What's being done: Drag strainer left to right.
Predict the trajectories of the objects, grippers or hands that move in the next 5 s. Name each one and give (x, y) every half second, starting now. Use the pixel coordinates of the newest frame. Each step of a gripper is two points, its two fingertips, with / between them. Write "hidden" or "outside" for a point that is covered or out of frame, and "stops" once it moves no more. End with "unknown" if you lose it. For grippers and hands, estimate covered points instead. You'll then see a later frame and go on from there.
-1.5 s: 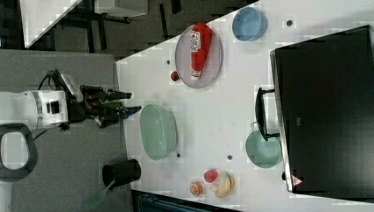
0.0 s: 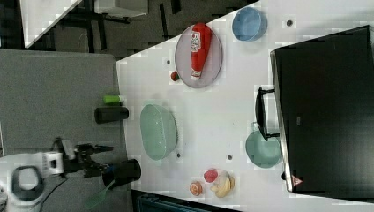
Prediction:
green oval strainer: (158, 132) (158, 132) (159, 133) (160, 134) (164, 134) (168, 133) (180, 132) (194, 129) (207, 126) (218, 128) (218, 129)
black robot gripper: (113, 148)/(113, 168) (137, 137)/(142, 157) (150, 133)/(155, 154) (163, 129)/(167, 152) (167, 125)/(171, 149) (172, 122)/(175, 146) (185, 119)/(188, 145) (201, 117)/(204, 144) (218, 114)/(220, 143) (230, 116)/(231, 146) (224, 118)/(226, 145)

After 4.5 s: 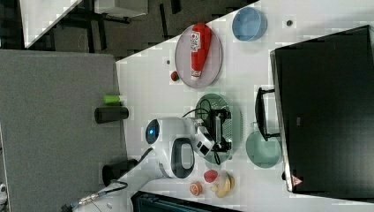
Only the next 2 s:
black robot gripper: (230, 116)/(231, 146) (225, 118)/(228, 145) (193, 119)/(197, 145) (132, 131)/(141, 161) (100, 138)/(110, 169)

